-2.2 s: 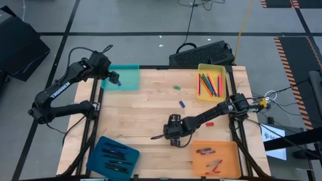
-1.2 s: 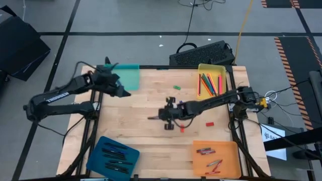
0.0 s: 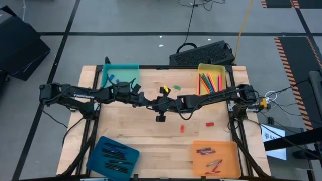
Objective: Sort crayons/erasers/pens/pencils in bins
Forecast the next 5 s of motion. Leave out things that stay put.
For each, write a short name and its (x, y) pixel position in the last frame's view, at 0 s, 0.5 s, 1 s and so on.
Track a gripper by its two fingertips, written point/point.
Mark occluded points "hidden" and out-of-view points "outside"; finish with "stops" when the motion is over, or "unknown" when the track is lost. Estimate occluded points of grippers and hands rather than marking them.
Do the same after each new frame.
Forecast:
pink eraser: hidden (146, 90) hidden hidden (123, 80) stops
orange eraser: (182, 129) (182, 129) (182, 129) (182, 129) hidden hidden hidden hidden hidden (161, 109) (158, 107)
robot's left gripper: (153, 103)/(153, 103) (147, 91)/(148, 91) (119, 72)/(120, 73) (121, 79)/(127, 79) (116, 72)/(123, 73) (116, 76)/(123, 77) (116, 76)/(123, 78) (116, 76)/(123, 78) (122, 81)/(128, 83) (133, 92)/(136, 90) (149, 106)/(153, 103)
robot's right gripper: (151, 104)/(151, 101) (151, 112)/(152, 104) (153, 120)/(155, 110) (171, 120)/(177, 114) (177, 125)/(184, 124) (180, 128)/(185, 128) (181, 128)/(187, 128) (182, 128)/(187, 128) (186, 126)/(188, 126) (165, 111)/(166, 109) (161, 108)/(161, 106)

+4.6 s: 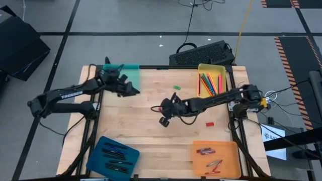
orange eraser: (161, 109) (158, 107) hidden hidden hidden (122, 79) (122, 79) (122, 78) (122, 78) (122, 78) hidden
robot's left gripper: (136, 94)/(140, 92) (152, 107)/(155, 104) (161, 109)/(163, 107) (161, 106)/(161, 106) (129, 74)/(130, 74) (119, 72)/(120, 72) (118, 75)/(123, 75) (115, 66)/(121, 66) (117, 69)/(123, 69) (119, 69)/(125, 69) (133, 81)/(137, 81)
robot's right gripper: (161, 110)/(162, 109) (160, 108)/(160, 106) (160, 108)/(160, 106) (159, 111)/(160, 107) (163, 116)/(165, 108) (168, 120)/(170, 112) (177, 118)/(181, 110) (178, 107)/(184, 103) (180, 105)/(186, 101) (182, 106)/(185, 104) (174, 101)/(174, 101)

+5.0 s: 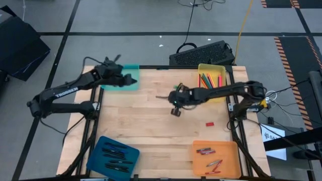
dark blue eraser: hidden (167, 90) hidden hidden hidden hidden hidden hidden hidden hidden (134, 68)
robot's left gripper: (133, 81)/(137, 81) (157, 94)/(159, 91) (164, 91)/(165, 85) (163, 92)/(164, 88) (163, 91)/(163, 90) (162, 92)/(162, 89) (161, 91)/(162, 88) (161, 90)/(162, 88) (162, 89)/(162, 89) (157, 80)/(157, 80) (116, 70)/(117, 70)
robot's right gripper: (174, 101)/(174, 101) (169, 90)/(169, 89) (164, 85)/(164, 84) (163, 85)/(163, 84) (163, 86)/(163, 86) (162, 88)/(162, 88) (163, 85)/(163, 85) (162, 86)/(162, 86) (162, 86)/(162, 85) (160, 89)/(161, 84) (162, 86)/(167, 79)

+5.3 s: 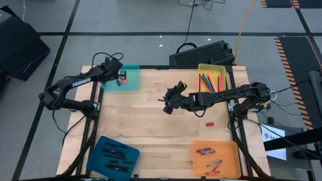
green eraser: hidden (177, 87) hidden hidden hidden (177, 87) hidden hidden hidden hidden (157, 91)
robot's left gripper: (114, 73)/(115, 73) (115, 79)/(118, 79) (114, 70)/(120, 71) (119, 62)/(124, 65) (125, 62)/(128, 67) (140, 71)/(141, 75) (134, 74)/(135, 76) (112, 97)/(118, 99) (114, 105)/(120, 107) (121, 105)/(126, 106) (137, 104)/(139, 103)
robot's right gripper: (163, 95)/(167, 89) (168, 106)/(171, 99) (168, 108)/(171, 101) (169, 119)/(169, 111) (169, 89)/(173, 84) (173, 89)/(176, 85) (180, 93)/(182, 88) (177, 91)/(178, 88) (176, 92)/(178, 89) (177, 93)/(178, 92) (164, 89)/(165, 87)

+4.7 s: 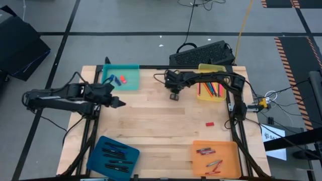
green eraser: hidden (157, 91) (156, 95) hidden hidden hidden hidden hidden hidden hidden (118, 81)
robot's left gripper: (122, 103)/(126, 104) (143, 102)/(145, 100) (155, 97)/(158, 94) (158, 96)/(160, 95) (158, 95)/(158, 95) (128, 73)/(128, 73) (118, 73)/(119, 73) (114, 74)/(120, 75) (119, 62)/(124, 65) (131, 84)/(133, 90) (140, 104)/(139, 113)
robot's right gripper: (173, 90)/(173, 89) (159, 92)/(159, 90) (159, 95)/(159, 93) (158, 96)/(158, 95) (158, 98)/(158, 94) (161, 104)/(162, 96) (161, 111)/(162, 102) (168, 116)/(169, 108) (166, 124)/(166, 116) (182, 120)/(181, 112) (204, 123)/(203, 115)

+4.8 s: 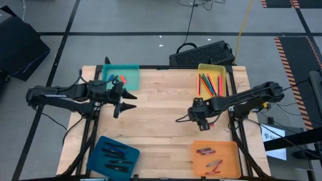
red eraser: (210, 124) hidden hidden hidden hidden hidden hidden hidden hidden (120, 83) (120, 83)
robot's left gripper: (137, 98)/(136, 106) (144, 109)/(144, 117) (141, 99)/(140, 108) (125, 97)/(126, 102) (143, 109)/(146, 109) (156, 105)/(159, 104) (162, 106)/(164, 105) (158, 101)/(158, 101) (121, 77)/(121, 77) (117, 78)/(122, 79) (143, 72)/(148, 75)
robot's right gripper: (195, 120)/(194, 112) (211, 125)/(210, 118) (212, 126)/(211, 121) (203, 124)/(202, 122) (172, 112)/(172, 109) (161, 108)/(161, 106) (163, 106)/(164, 104) (160, 107)/(161, 103) (161, 109)/(163, 101) (162, 112)/(164, 105) (163, 104)/(165, 97)

